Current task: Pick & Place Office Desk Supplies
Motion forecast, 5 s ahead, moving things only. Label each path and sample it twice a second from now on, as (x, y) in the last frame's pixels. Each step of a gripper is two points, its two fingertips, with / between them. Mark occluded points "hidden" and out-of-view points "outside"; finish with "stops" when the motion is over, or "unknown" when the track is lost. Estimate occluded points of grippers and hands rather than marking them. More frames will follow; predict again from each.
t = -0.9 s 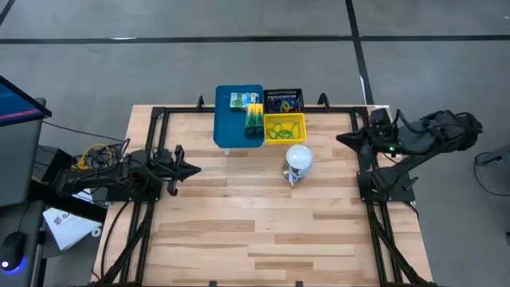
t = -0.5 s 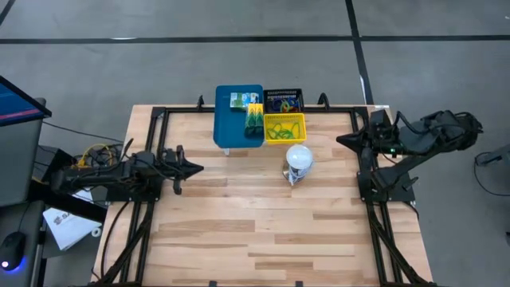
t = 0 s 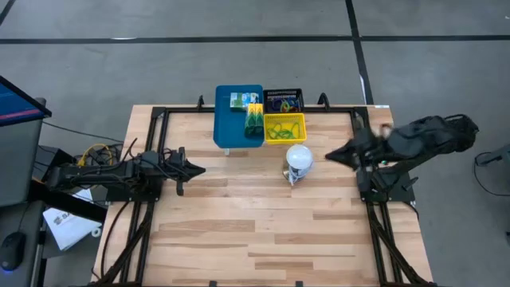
robot's right gripper: (325, 155)/(325, 155) (286, 181)/(286, 181) (286, 182)/(286, 182) (314, 185)/(314, 185) (323, 184)/(323, 184) (321, 179)/(321, 179) stops

